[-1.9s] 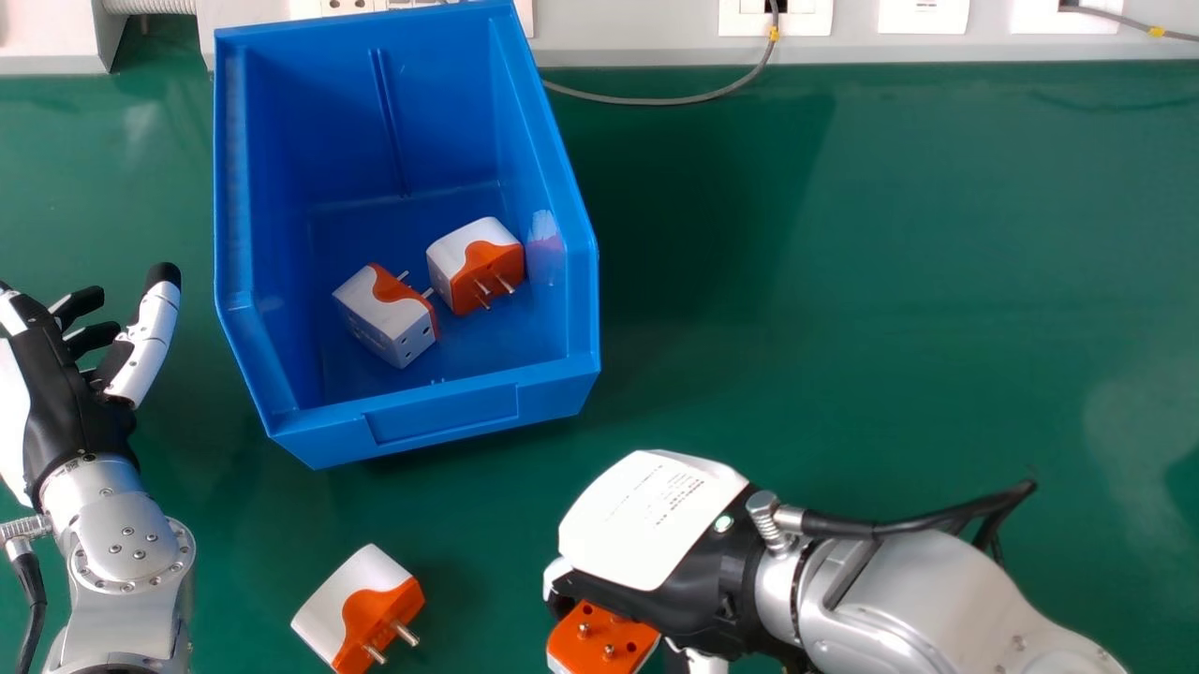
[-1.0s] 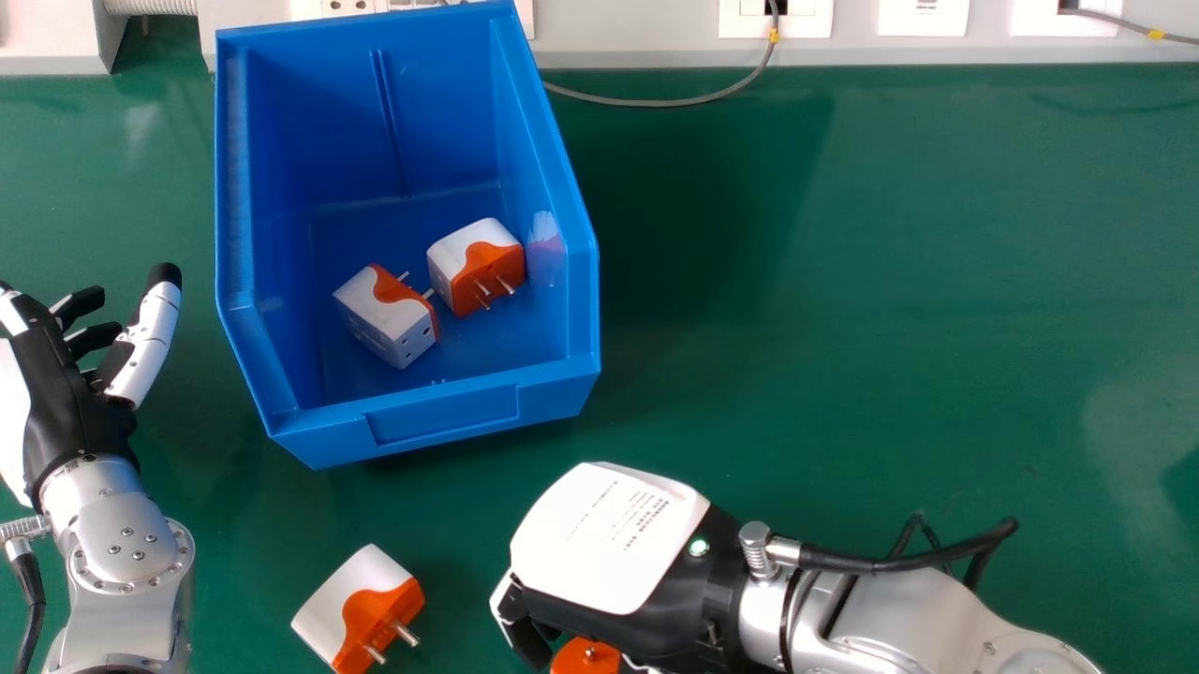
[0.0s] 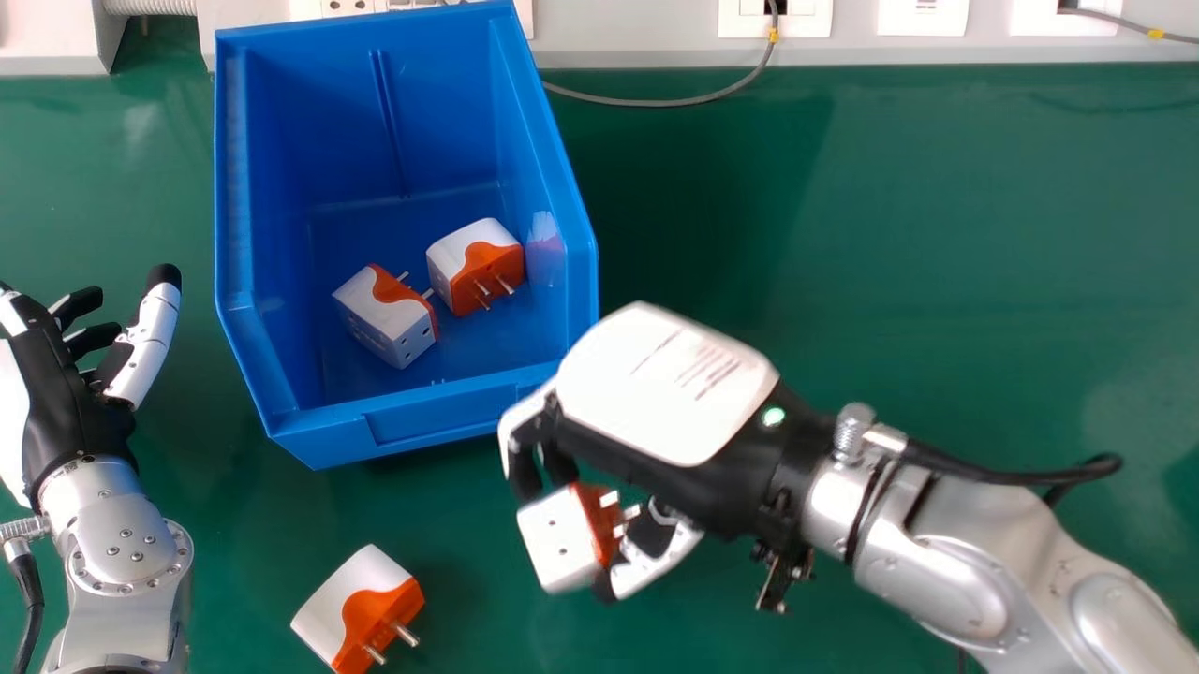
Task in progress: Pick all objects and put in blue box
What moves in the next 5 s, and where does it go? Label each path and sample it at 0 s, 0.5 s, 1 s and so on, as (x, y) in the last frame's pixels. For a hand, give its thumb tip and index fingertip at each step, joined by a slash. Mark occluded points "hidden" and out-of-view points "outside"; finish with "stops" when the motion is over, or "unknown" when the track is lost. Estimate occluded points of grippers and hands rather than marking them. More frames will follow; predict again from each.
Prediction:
white and orange plug adapter: (571, 535) (590, 515) (609, 494) (624, 477) stops
right robot hand: (607, 590)/(528, 491) (546, 504)/(481, 401) (485, 419)/(435, 311) (432, 333)/(390, 221) (414, 258)/(363, 143) (505, 371)/(449, 264) (567, 491)/(506, 395) (631, 561)/(561, 463) (685, 570)/(588, 433) (701, 604)/(565, 408) (676, 610)/(536, 411)

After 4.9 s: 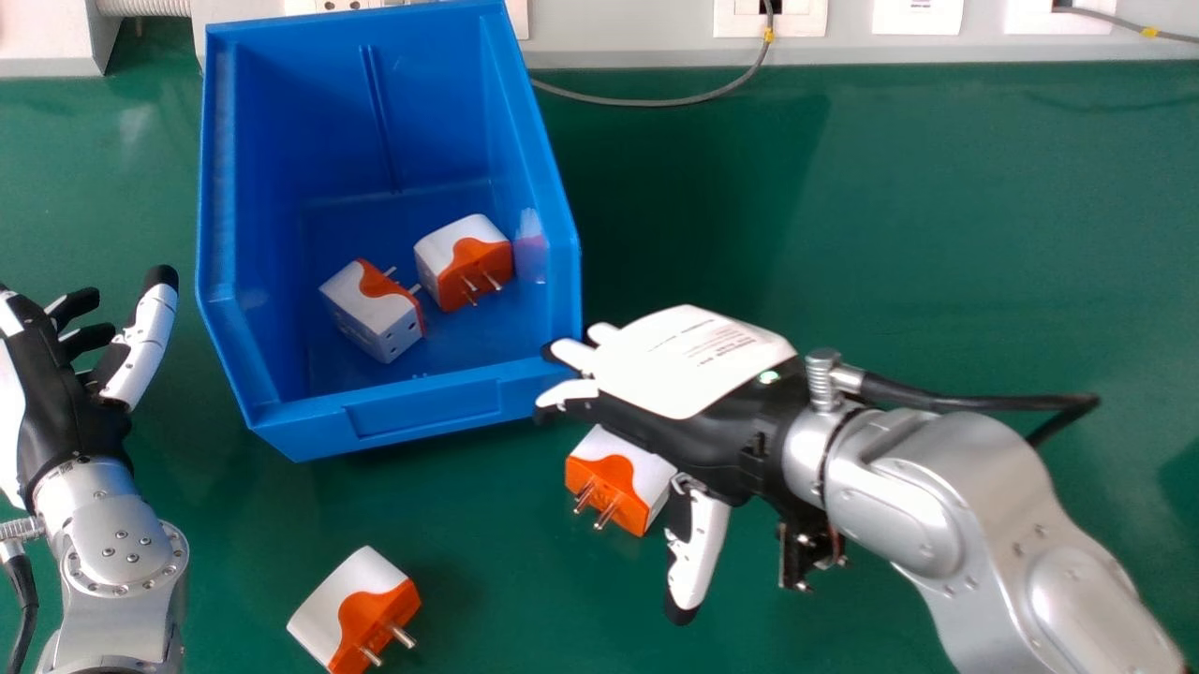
white and orange plug adapter: (620, 479) (620, 479) (620, 479) (620, 479) (620, 481) (621, 487) (623, 493) (625, 497) (627, 501) (639, 517) (644, 522)
right robot hand: (678, 614)/(540, 414) (665, 595)/(521, 399) (663, 591)/(516, 391) (669, 590)/(521, 394) (690, 614)/(545, 425) (686, 620)/(547, 445) (675, 620)/(542, 460) (663, 606)/(535, 459) (647, 585)/(541, 465) (640, 580)/(560, 488) (643, 586)/(562, 494)

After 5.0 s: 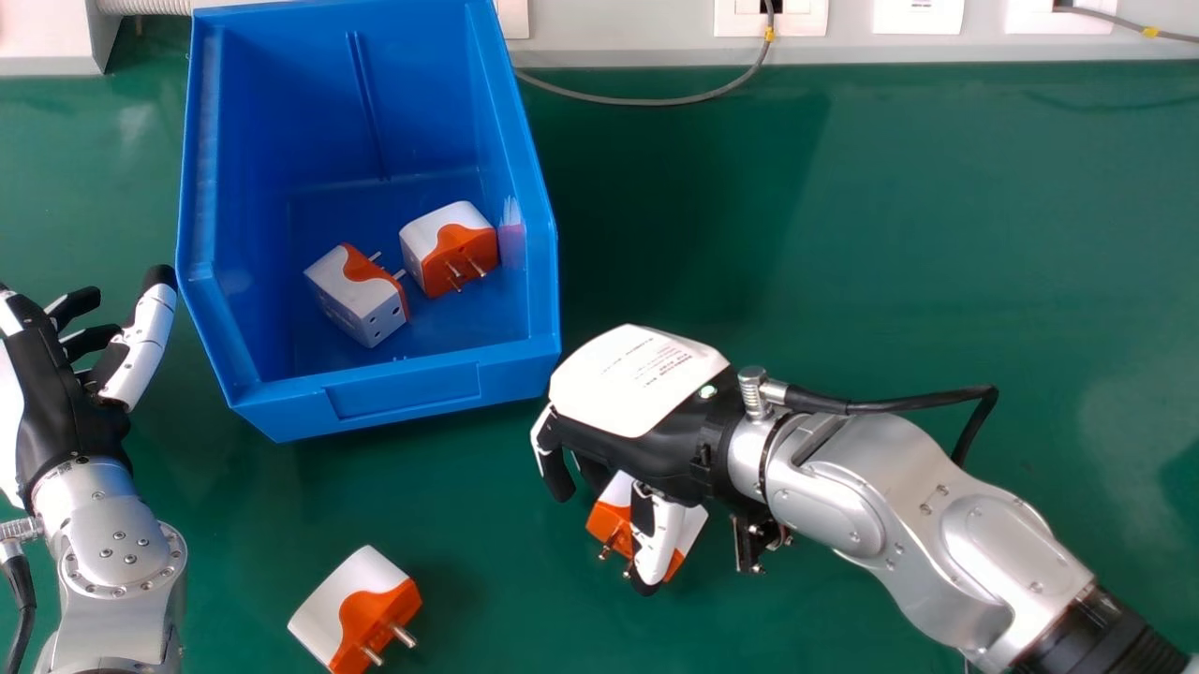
white and orange plug adapter: (644, 522) (601, 447) (612, 374) (604, 339) (526, 277) (449, 228) (399, 212) (349, 196) (343, 196) (348, 201) (352, 204)
white and orange plug adapter: (450, 249) (450, 249) (450, 249) (450, 249) (450, 249) (448, 244) (444, 235) stops
right robot hand: (643, 586)/(562, 494) (607, 526)/(525, 416) (610, 455)/(546, 341) (596, 423)/(552, 311) (520, 370)/(477, 255) (461, 315)/(412, 203) (435, 283)/(387, 180) (410, 250)/(361, 156) (442, 341)/(381, 246) (488, 462)/(412, 364) (531, 573)/(431, 465)

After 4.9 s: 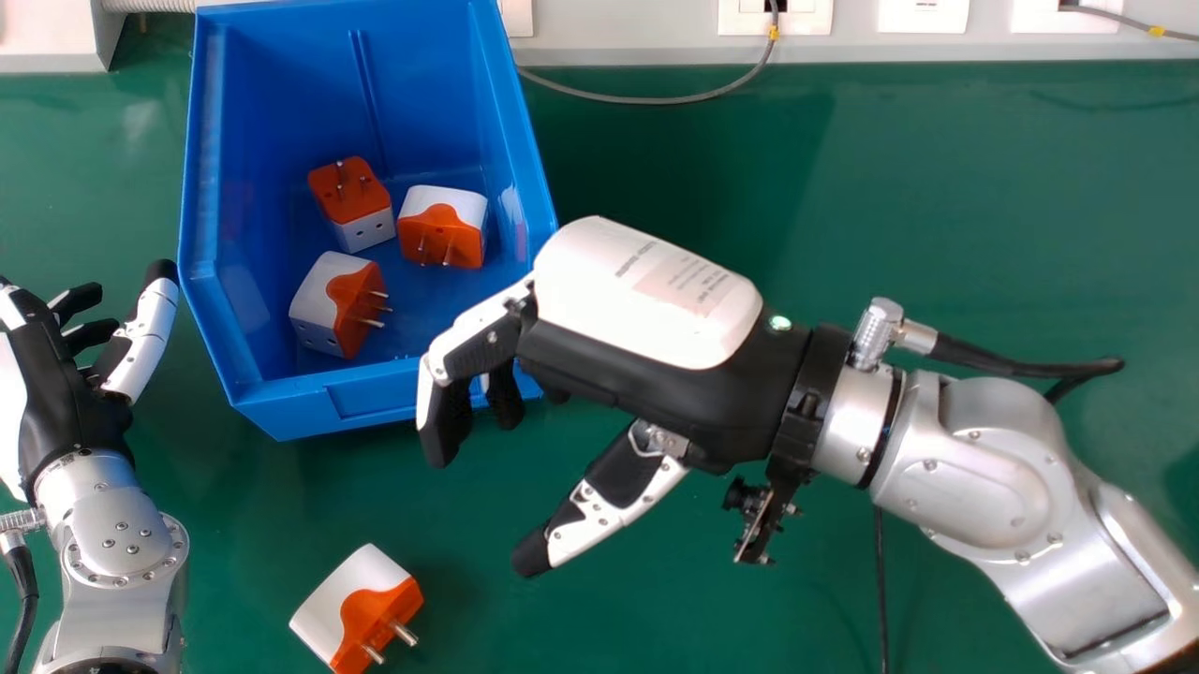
right robot hand: (525, 560)/(437, 459) (559, 623)/(406, 492) (577, 672)/(367, 513) (528, 672)/(294, 485) (521, 672)/(300, 558) (478, 672)/(285, 608) (450, 672)/(287, 630) (422, 672)/(288, 652) (421, 672)/(301, 629) (427, 672)/(322, 588) (466, 672)/(246, 514)

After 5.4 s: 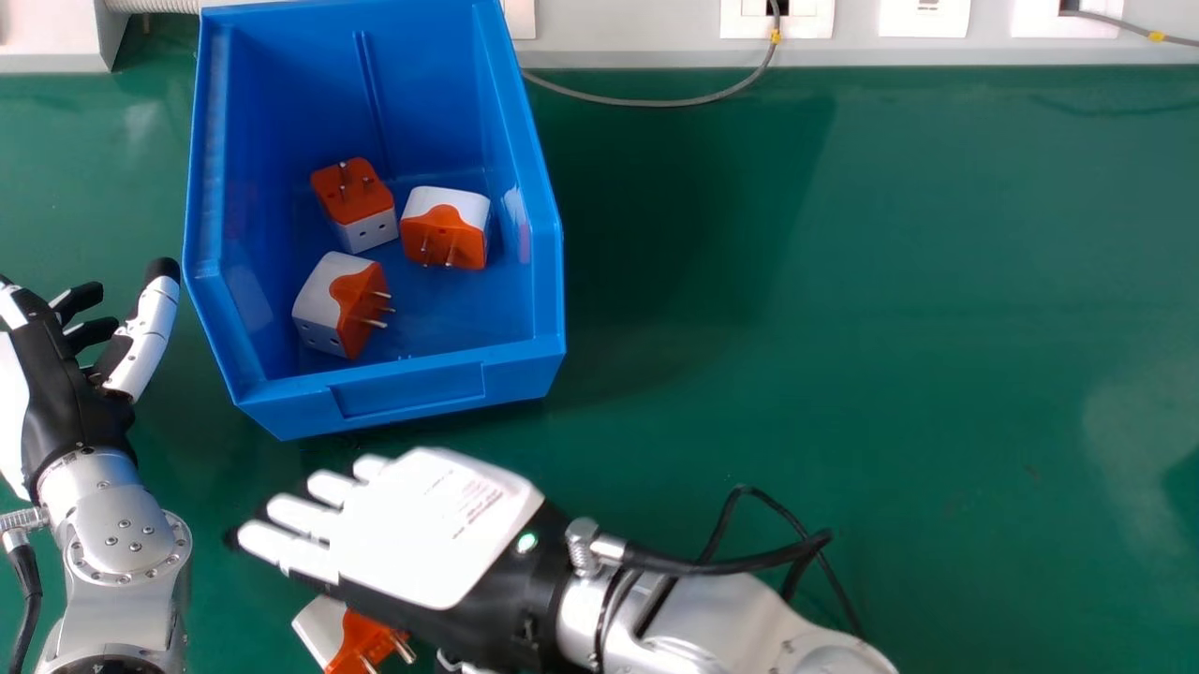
white and orange plug adapter: (360, 622) (352, 652) (362, 655) (371, 658) (383, 660) (393, 654) stops
right robot hand: (459, 672)/(232, 539) (435, 672)/(223, 610) (416, 672)/(255, 636) (397, 672)/(287, 662) (386, 672)/(296, 672) (384, 672)/(294, 639) (376, 667)/(295, 592) (357, 642)/(288, 541) (345, 599)/(277, 489) (442, 672)/(363, 595) (468, 672)/(397, 629)

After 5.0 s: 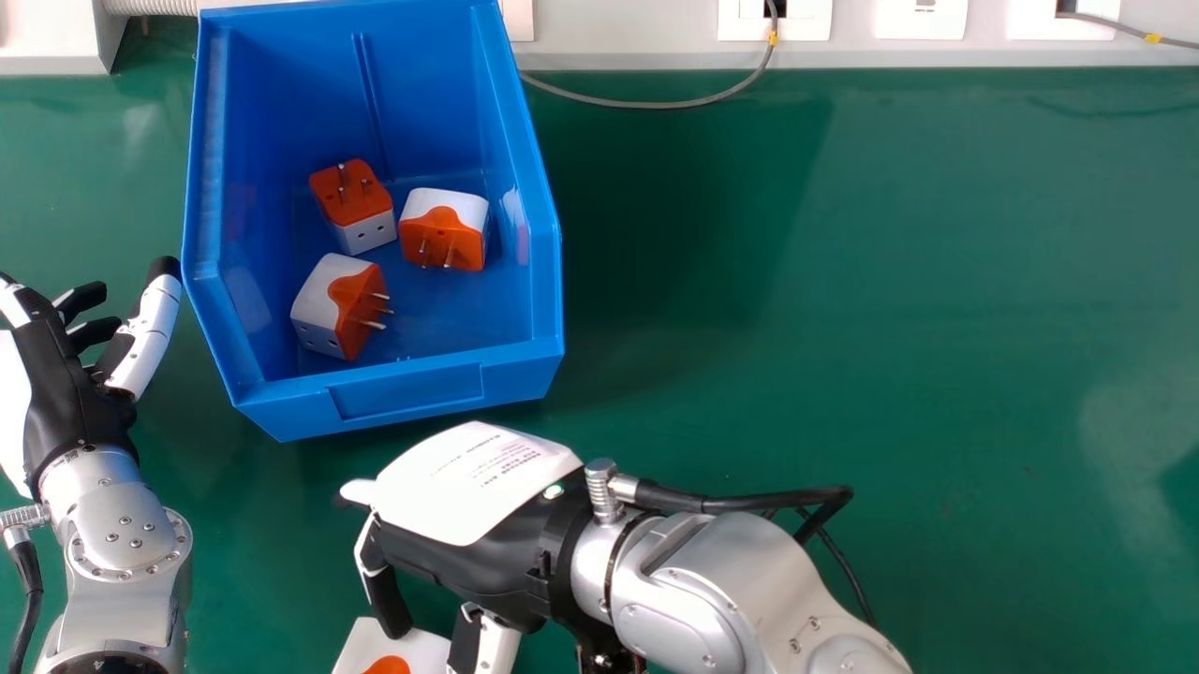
white and orange plug adapter: (393, 657) (393, 659) (391, 660) (388, 660) (386, 661) hidden hidden (388, 644) (382, 623) stops
right robot hand: (468, 672)/(397, 629) (478, 672)/(397, 633) (468, 672)/(363, 622) (459, 672)/(328, 612) (450, 672)/(294, 601) (422, 672)/(259, 663) (393, 672)/(330, 672) (402, 672)/(308, 611) (362, 672)/(273, 574) (363, 666)/(276, 568) (412, 672)/(300, 603)

